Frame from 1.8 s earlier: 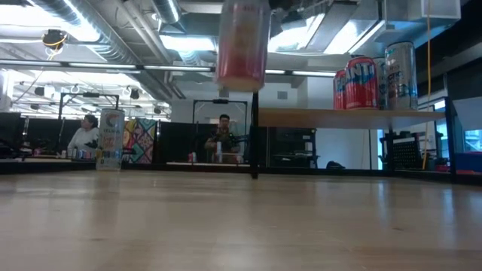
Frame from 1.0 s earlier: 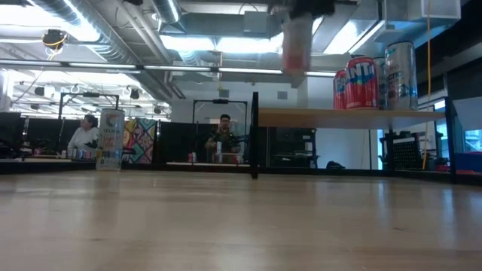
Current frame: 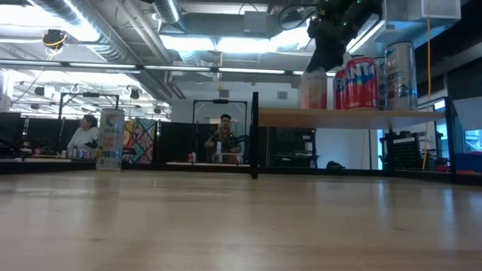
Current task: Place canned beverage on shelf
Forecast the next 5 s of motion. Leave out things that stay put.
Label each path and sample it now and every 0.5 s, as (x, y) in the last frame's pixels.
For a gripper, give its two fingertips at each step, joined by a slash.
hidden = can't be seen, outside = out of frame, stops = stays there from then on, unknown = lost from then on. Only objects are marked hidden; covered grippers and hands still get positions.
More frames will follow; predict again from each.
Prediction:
white and pink Spindrift can: hidden hidden hidden hidden hidden hidden hidden hidden hidden (480, 138) (447, 139)
robot's left gripper: (154, 0)/outside outside outside outside outside stops
robot's right gripper: (308, 71)/(311, 77) (307, 72)/(311, 78) (308, 55)/(313, 64) outside/(311, 13) outside (450, 22)/(434, 45) outside outside outside outside (453, 97)/(424, 101)

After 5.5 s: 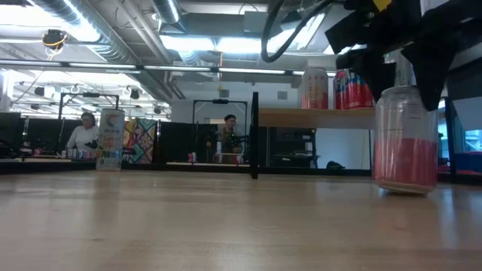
white and pink Spindrift can: (405, 140) (379, 138) (384, 139) (378, 139) (372, 139) (368, 138) (373, 138) (378, 138) (380, 131) (368, 98) (356, 65)
robot's left gripper: outside outside outside (266, 38)/outside (313, 139)/(358, 97) (308, 154)/(351, 121) (308, 146)/(350, 110) (292, 48)/outside (256, 33)/outside (255, 37)/outside (243, 11)/outside
robot's right gripper: (420, 113)/(388, 116) (391, 84)/(354, 93) (385, 19)/(353, 43) (432, 74)/(403, 91) (400, 125)/(381, 132) (391, 123)/(373, 133) (416, 104)/(384, 127) (405, 37)/(371, 76) (378, 49)/(354, 83) (382, 107)/(358, 126) (379, 101)/(361, 116)

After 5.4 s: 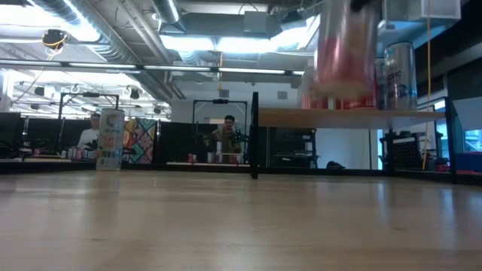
white and pink Spindrift can: (347, 39) (319, 20) (324, 44) (328, 70) (329, 76) (330, 82) stops
robot's left gripper: outside outside outside outside outside outside (174, 11)/outside (151, 57)/(173, 47) (114, 76)/(140, 78) (104, 103)/(129, 109) (103, 117)/(125, 125)
robot's right gripper: (350, 13)/(336, 40) outside/(320, 16) (325, 27)/(327, 39) (322, 55)/(326, 64) (323, 70)/(327, 78) (318, 43)/(323, 56) outside/(331, 14) outside outside outside/(336, 10) outside/(336, 11)

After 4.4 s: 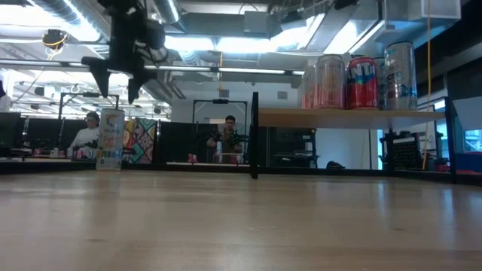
slim white Celsius can: (110, 140) (110, 140) (113, 140) (123, 132) (162, 95) (186, 61) (217, 27) (229, 18) (245, 13) (262, 9) (275, 20)
robot's left gripper: (105, 99)/(129, 104) (103, 116)/(126, 123) (108, 121)/(126, 125) (119, 114)/(132, 116) (160, 76)/(170, 72) (181, 45)/(189, 30) (199, 13)/outside outside outside outside outside
robot's right gripper: outside/(337, 9) outside/(336, 10) outside/(337, 11) outside/(337, 12) outside/(339, 12) outside/(348, 27) (332, 16)/(318, 46) (301, 19)/(292, 43) (276, 34)/(274, 45) outside/(316, 3) outside

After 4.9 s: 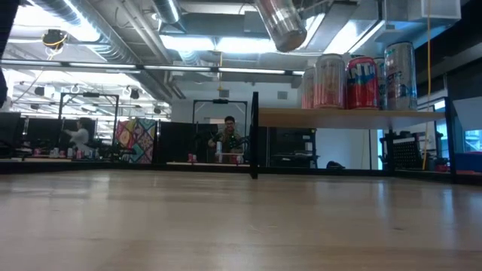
slim white Celsius can: (276, 11) (271, 54) (276, 83) (278, 81) (282, 81) (285, 81) stops
robot's left gripper: outside (266, 33)/(277, 25) (271, 64)/(281, 58) (275, 63)/(287, 55) (281, 62)/(294, 55) (282, 61)/(295, 53) (278, 43)/(293, 32) (251, 10)/outside outside outside outside
robot's right gripper: outside outside (389, 3)/(387, 7) (390, 4)/(388, 8) (388, 4)/(387, 8) (388, 4)/(387, 8) (389, 4)/(387, 8) outside outside outside outside

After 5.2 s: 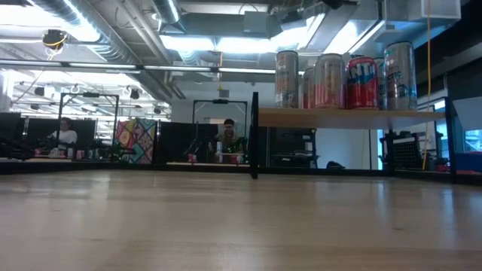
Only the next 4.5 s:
slim white and yellow can: hidden hidden hidden hidden hidden (99, 27) (158, 16) (210, 9) (224, 15) (233, 25)
robot's left gripper: outside outside outside outside outside outside outside outside outside (221, 6)/outside
robot's right gripper: outside outside outside outside outside outside outside outside/(242, 3) outside/(222, 19) (210, 5)/(222, 15)

